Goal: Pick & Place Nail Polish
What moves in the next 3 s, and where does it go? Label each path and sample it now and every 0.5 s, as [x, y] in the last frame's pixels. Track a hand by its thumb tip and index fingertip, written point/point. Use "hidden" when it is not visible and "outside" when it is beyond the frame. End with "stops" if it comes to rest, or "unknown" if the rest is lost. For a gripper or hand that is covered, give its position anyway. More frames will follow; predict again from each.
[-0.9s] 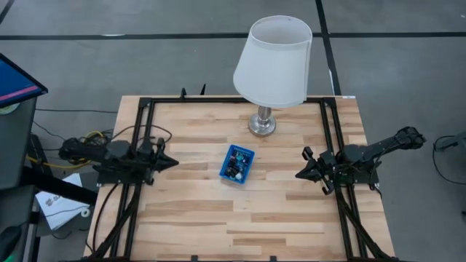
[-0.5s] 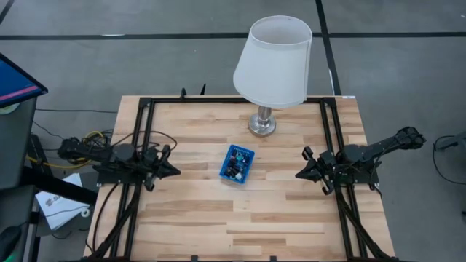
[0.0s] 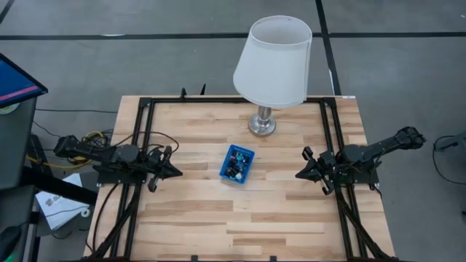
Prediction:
human hand: outside [0, 261]/[3, 255] [0, 255]/[15, 239] [0, 244]/[17, 236] [1, 237]/[17, 236] stops

